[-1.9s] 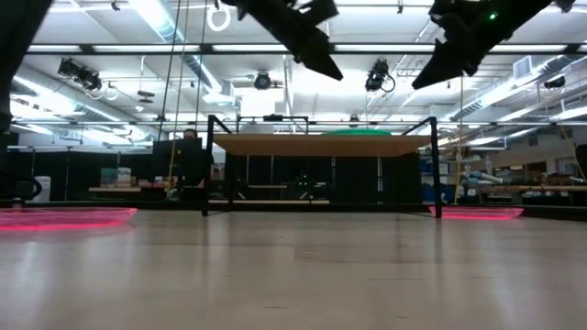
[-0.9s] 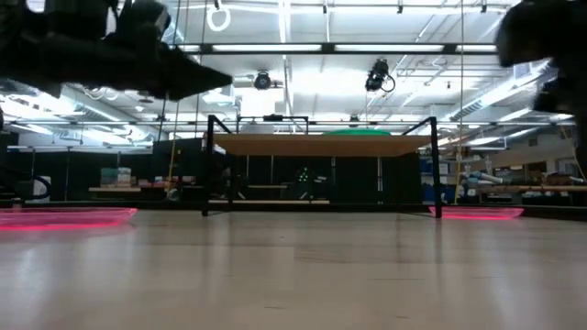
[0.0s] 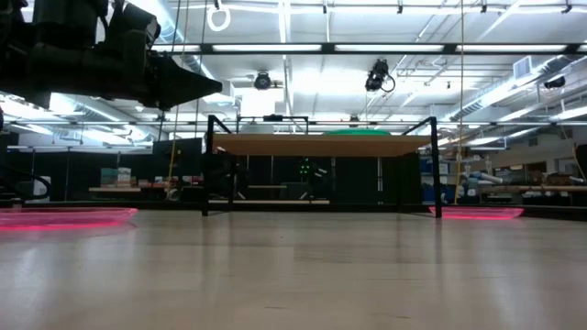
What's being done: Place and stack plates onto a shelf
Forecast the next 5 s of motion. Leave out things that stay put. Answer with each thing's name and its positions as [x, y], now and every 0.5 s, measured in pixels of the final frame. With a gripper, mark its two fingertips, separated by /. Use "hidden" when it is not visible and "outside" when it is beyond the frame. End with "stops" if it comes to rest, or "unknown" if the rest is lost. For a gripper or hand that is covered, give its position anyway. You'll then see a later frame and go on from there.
translucent orange plate: hidden hidden hidden hidden [543, 110] [341, 78] [257, 89] [261, 124] [267, 130] stops
robot's left gripper: [221, 86]/[221, 86] [221, 86]/[221, 86] [221, 87]/[221, 86] [221, 87]/[221, 86] [218, 90]/[218, 89] [200, 82]/[199, 82] [200, 84]/[199, 84] [200, 88]/[200, 87] stops
robot's right gripper: outside outside outside outside outside [337, 55]/[337, 55] [268, 88]/[268, 88] [281, 125]/[280, 124] [287, 130]/[286, 129] [284, 126]/[281, 121] [280, 82]/[280, 82]

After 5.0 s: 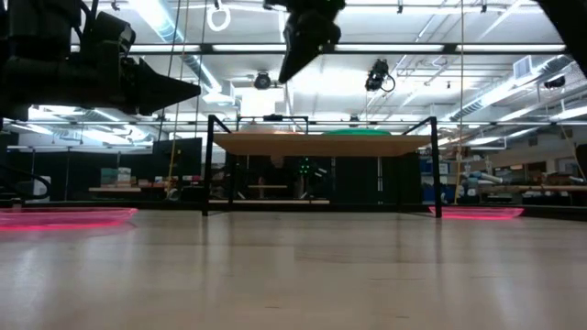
translucent pink plate: [59, 217] [59, 217] [59, 217] [59, 217] [59, 217] [59, 217] [59, 217] [61, 217] [74, 202] [121, 167] [208, 129]
robot's left gripper: [200, 90]/[200, 90] [218, 92]/[218, 92] [206, 124]/[205, 124] [90, 168]/[76, 167] [53, 206]/[34, 213] [73, 202]/[60, 213] [65, 208]/[52, 218] [54, 217]/[43, 225] [48, 218]/[48, 219] [117, 101]/[117, 101] [237, 27]/[237, 27]
robot's right gripper: [280, 82]/[280, 82] [294, 90]/[294, 90] [364, 110]/[364, 110] stops

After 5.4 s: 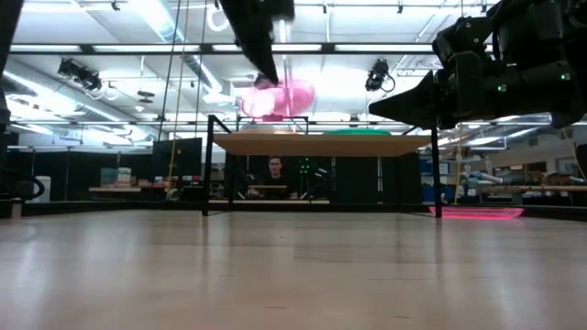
translucent pink plate: [277, 99] [273, 124] [271, 127] [267, 131] stops
robot's left gripper: [276, 81]/[276, 81] [273, 119]/[273, 119] [271, 121]/[271, 121] [268, 115]/[269, 116] [277, 68]/[277, 69] [222, 120]/[222, 120] [162, 127]/[162, 127] [135, 125]/[134, 125] [122, 120]/[121, 120] stops
robot's right gripper: [368, 109]/[368, 109] [368, 108]/[368, 108] [368, 108]/[368, 108] [368, 108]/[368, 108] [372, 106]/[372, 106] [332, 80]/[331, 80] [141, 44]/[142, 45] outside outside outside outside

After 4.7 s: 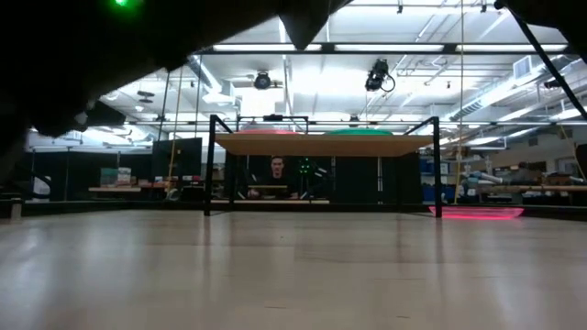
translucent orange plate: hidden hidden hidden hidden [61, 216] [156, 147] [191, 200] [206, 215] [208, 205] [211, 194] [242, 139]
robot's left gripper: [123, 118]/[122, 118] [122, 118]/[122, 118] [119, 119]/[118, 119] [118, 119]/[117, 119] [133, 90]/[132, 90] [133, 82]/[132, 81] [130, 82]/[129, 82] [129, 82]/[128, 81] [128, 82]/[127, 81] [127, 82]/[127, 82] [127, 88]/[126, 87]
robot's right gripper: outside outside outside outside [118, 207]/[117, 206] [205, 107]/[204, 107] [241, 186]/[240, 185] [257, 237]/[247, 222] [231, 234]/[228, 226] [232, 194]/[232, 194] [260, 39]/[260, 39]

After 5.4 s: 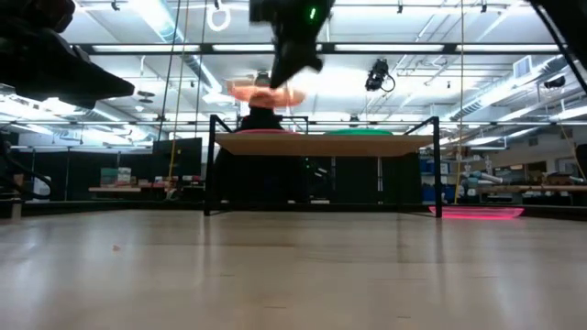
translucent orange plate: [266, 94] [268, 126] [267, 130] [267, 131] [267, 131] [267, 131] [267, 131] [267, 131] [264, 131] stops
translucent pink plate: [476, 213] [476, 213] [476, 213] [476, 213] [476, 213] [476, 213] [476, 213] [476, 213] [478, 213] [501, 215] [522, 217]
robot's left gripper: [132, 88]/[131, 88] [134, 87]/[133, 86] [140, 89]/[139, 89] [141, 90]/[141, 90] [163, 95]/[163, 94] [248, 106]/[248, 106] [273, 123]/[273, 122] stops
robot's right gripper: [272, 87]/[272, 86] [276, 121]/[276, 121] [276, 128]/[276, 125] [278, 84]/[278, 83] [329, 89]/[329, 89] [410, 100]/[410, 100] [472, 178]/[472, 178] [476, 200]/[477, 200] [482, 218]/[482, 218] [504, 218]/[504, 219] [525, 213]/[525, 213]

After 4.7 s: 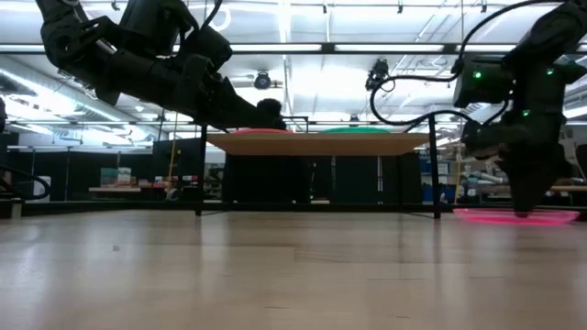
translucent pink plate: [516, 216] [526, 218] [525, 218] [513, 219] [495, 219] [478, 220] [471, 220] stops
robot's left gripper: [273, 122]/[273, 122] [273, 122]/[273, 122] [273, 122]/[273, 122] [273, 121]/[273, 121] [305, 123]/[305, 123] [355, 142]/[354, 142] [410, 189]/[410, 197] [414, 199]/[415, 210] [415, 207]/[413, 223] [414, 208]/[411, 217] [414, 209]/[408, 221]
robot's right gripper: [520, 218]/[520, 218] [495, 185]/[495, 185] [532, 210]/[532, 210] [476, 224]/[476, 224] [427, 148]/[427, 148] [433, 83]/[433, 83] [433, 52]/[433, 52] stops

